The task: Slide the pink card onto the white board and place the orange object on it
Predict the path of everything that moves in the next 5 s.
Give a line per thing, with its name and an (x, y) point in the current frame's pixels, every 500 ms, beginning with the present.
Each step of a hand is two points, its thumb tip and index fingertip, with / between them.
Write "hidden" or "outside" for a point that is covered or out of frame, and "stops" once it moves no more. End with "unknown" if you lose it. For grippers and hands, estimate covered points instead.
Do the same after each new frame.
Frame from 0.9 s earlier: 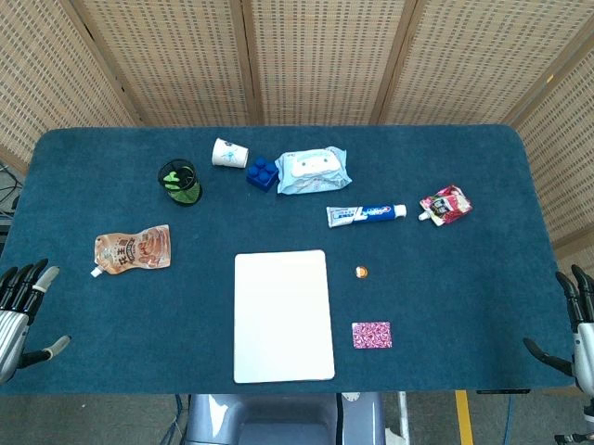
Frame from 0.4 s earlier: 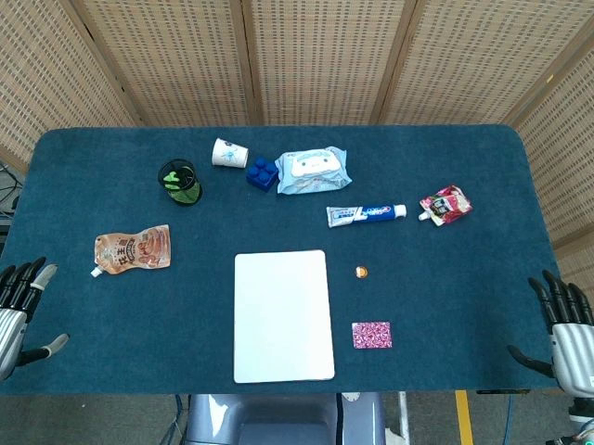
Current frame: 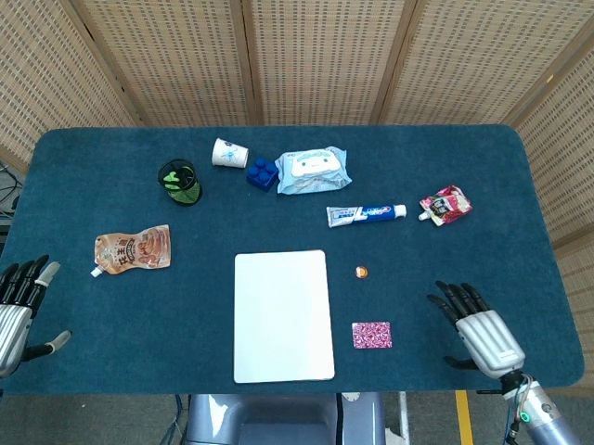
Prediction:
pink patterned card: (372, 335) (372, 335) (372, 335) (371, 336) (352, 329) (303, 318) (280, 314) stops
left robot hand: (71, 333)/(58, 263) (71, 329)/(58, 260) (70, 329)/(58, 260) (70, 329)/(59, 260) (69, 328)/(57, 259) (66, 324)/(51, 254) (63, 320)/(49, 250) (69, 320)/(58, 251) (73, 320)/(63, 250) stops
right robot hand: (445, 358)/(428, 296) (394, 352)/(374, 308) (382, 352)/(365, 311) (377, 349)/(364, 314) (359, 341)/(346, 306) (311, 330)/(296, 294) (304, 316)/(280, 263) (344, 290)/(330, 250) (363, 278)/(357, 251) (362, 277)/(357, 256) (362, 278)/(357, 258)

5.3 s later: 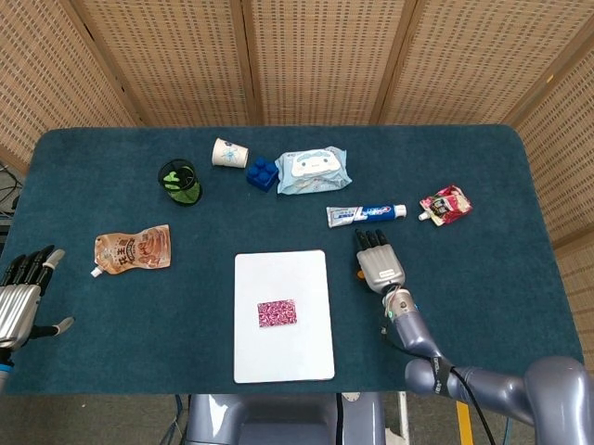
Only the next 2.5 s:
small round orange object: (362, 273) (330, 285) (297, 298) (281, 310) (279, 316) (279, 316)
right robot hand: (362, 279)/(357, 260) (332, 291)/(324, 268) (301, 305)/(288, 281) (286, 317)/(268, 289) (289, 321)/(264, 281) (296, 318)/(268, 270)

